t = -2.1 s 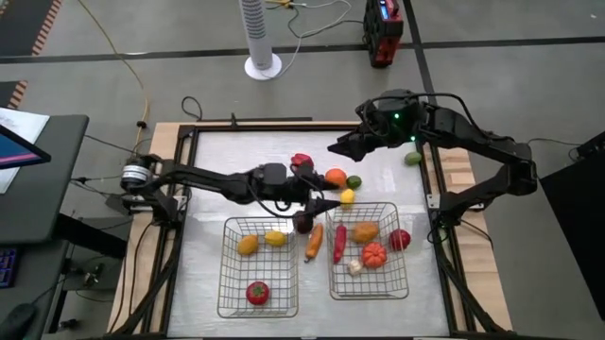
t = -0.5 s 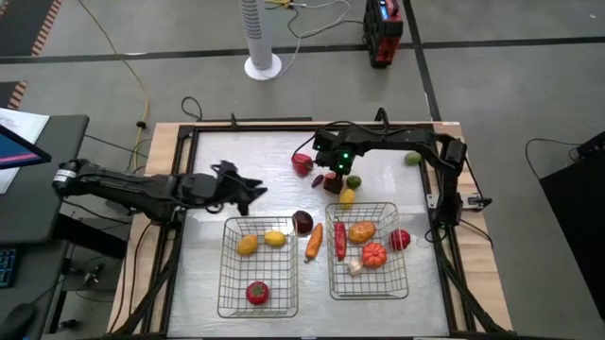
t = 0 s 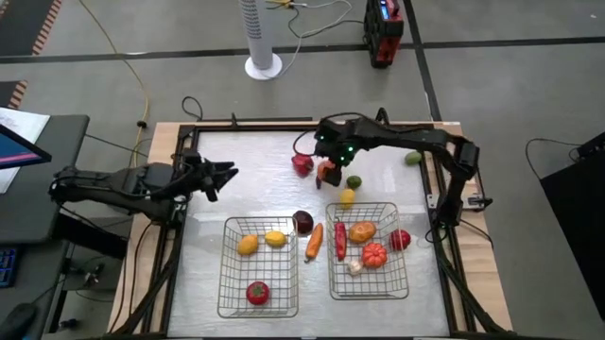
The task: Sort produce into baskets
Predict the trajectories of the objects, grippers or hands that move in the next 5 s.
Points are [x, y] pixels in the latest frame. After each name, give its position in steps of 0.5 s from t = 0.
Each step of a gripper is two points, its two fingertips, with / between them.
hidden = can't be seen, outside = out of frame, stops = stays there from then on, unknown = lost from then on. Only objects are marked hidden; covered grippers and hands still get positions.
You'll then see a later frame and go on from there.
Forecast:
orange: [327, 171] [299, 176] [280, 213] [274, 266] [263, 280] stops
red bell pepper: [302, 163] [302, 163] [302, 163] [302, 163] [302, 163] [302, 164] [301, 167] [306, 177] [318, 194] [343, 211] [376, 228]
red fruit with green top: [257, 293] [257, 293] [257, 293] [255, 294] [245, 298] stops
robot's left gripper: [234, 164]/[238, 169] [229, 161]/[234, 166] [233, 168]/[236, 175] [235, 176]/[237, 183] [232, 169]/[236, 176] [230, 164]/[234, 169] [230, 165]/[234, 169] [233, 172]/[236, 177] [232, 172]/[236, 178] [234, 177]/[237, 184] [234, 177]/[237, 184]
robot's right gripper: [325, 177]/[331, 163] [302, 182]/[302, 167] [281, 220]/[284, 204] [286, 203]/[295, 185] [289, 163]/[301, 147] [294, 168]/[304, 153] [294, 174]/[304, 161] [305, 190]/[312, 177] [326, 209]/[331, 192] [341, 225]/[344, 205] [377, 241]/[384, 220]

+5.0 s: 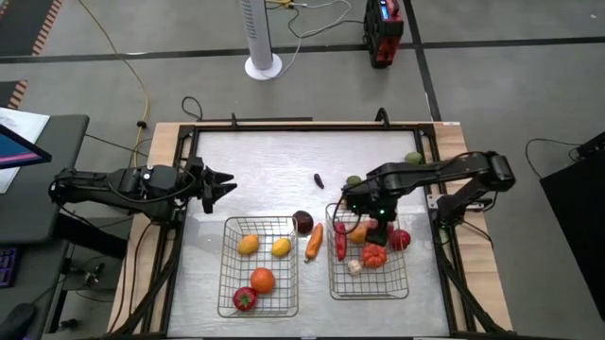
red pomegranate: [399, 239] [399, 239] [399, 239] [399, 239] [398, 239] [396, 240] [404, 229] [388, 200] [362, 176] [321, 193] [286, 220]
robot's right gripper: [377, 241]/[384, 220] [396, 237]/[401, 216] [414, 247]/[417, 226] [404, 248]/[405, 226] [399, 249]/[399, 228] [395, 248]/[396, 231] [401, 239]/[408, 224] [393, 202]/[408, 195] [352, 179]/[361, 169] [322, 202]/[323, 191] [284, 231]/[282, 214]

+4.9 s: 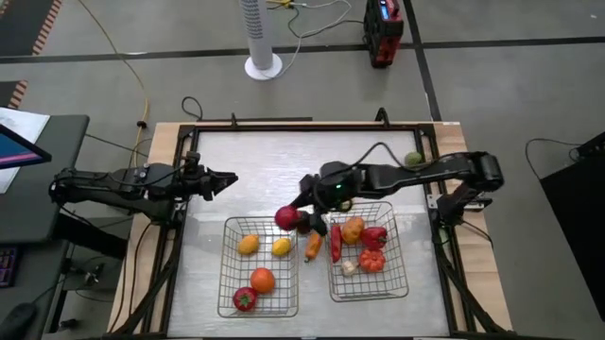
red pomegranate: [287, 218] [279, 227] [270, 236] [265, 241] stops
robot's right gripper: [288, 225]/[288, 209] [286, 239]/[283, 217] [300, 191]/[307, 172] [310, 179]/[320, 166] [312, 184]/[318, 174] [315, 183]/[317, 179] [320, 183]/[320, 182] [317, 183]/[319, 176] [324, 190]/[328, 178] stops

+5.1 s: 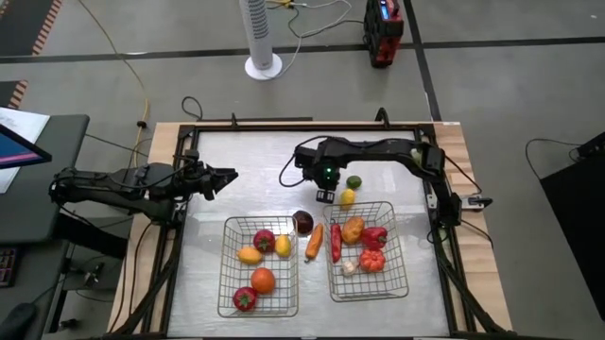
green lime: [354, 182] [354, 182] [354, 182] [354, 182] [354, 182] hidden hidden hidden [291, 218] [288, 236] [285, 255]
robot's left gripper: [235, 170]/[238, 173] [235, 170]/[238, 173] [235, 171]/[238, 174] [236, 173]/[239, 176] [236, 173]/[238, 176] [234, 172]/[238, 175] [235, 173]/[238, 177] [235, 177]/[239, 181] [236, 175]/[239, 178] [246, 184]/[248, 189] [245, 185]/[248, 189]
robot's right gripper: [327, 186]/[328, 182] [337, 195]/[339, 190] [340, 216]/[341, 206] [334, 184]/[340, 170] [349, 182]/[353, 169] [357, 189]/[360, 177] [355, 186]/[357, 177] [317, 193]/[321, 182] [285, 229]/[287, 215] [275, 244]/[278, 229] [313, 213]/[322, 198]

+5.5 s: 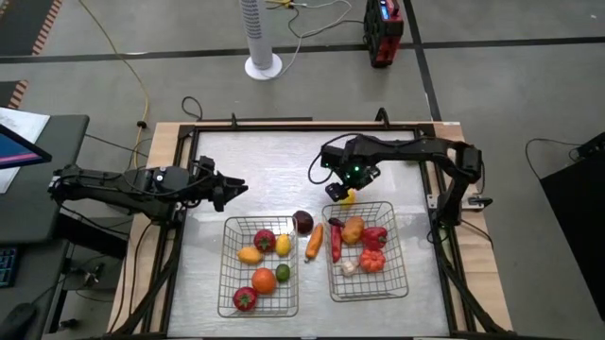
yellow lemon: [347, 197] [345, 197] [344, 196] hidden hidden hidden [244, 272] stops
robot's right gripper: [343, 197]/[357, 189] [337, 204]/[351, 198] [339, 199]/[348, 195] [306, 202]/[312, 194] [285, 228]/[289, 215] [296, 225]/[300, 208] [300, 221]/[298, 199] [303, 228]/[299, 206] [306, 231]/[301, 209] [304, 227]/[300, 213] [297, 215]/[295, 206]

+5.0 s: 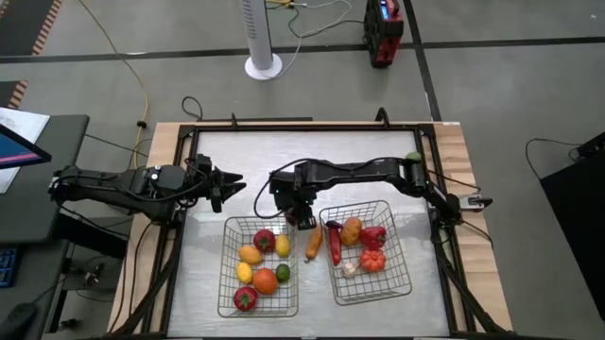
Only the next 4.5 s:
dark purple round produce: [297, 215] [296, 211] [302, 209] [312, 215] [316, 218] [323, 212] [326, 207] [325, 204] [327, 203] [330, 200]
robot's right gripper: [297, 215]/[295, 206] [295, 198]/[294, 195] [295, 199]/[295, 190] [307, 214]/[308, 196] [311, 224]/[311, 206] [315, 223]/[315, 207] [314, 210]/[314, 204] [311, 204]/[311, 195] [321, 213]/[320, 195] [328, 210]/[325, 192]

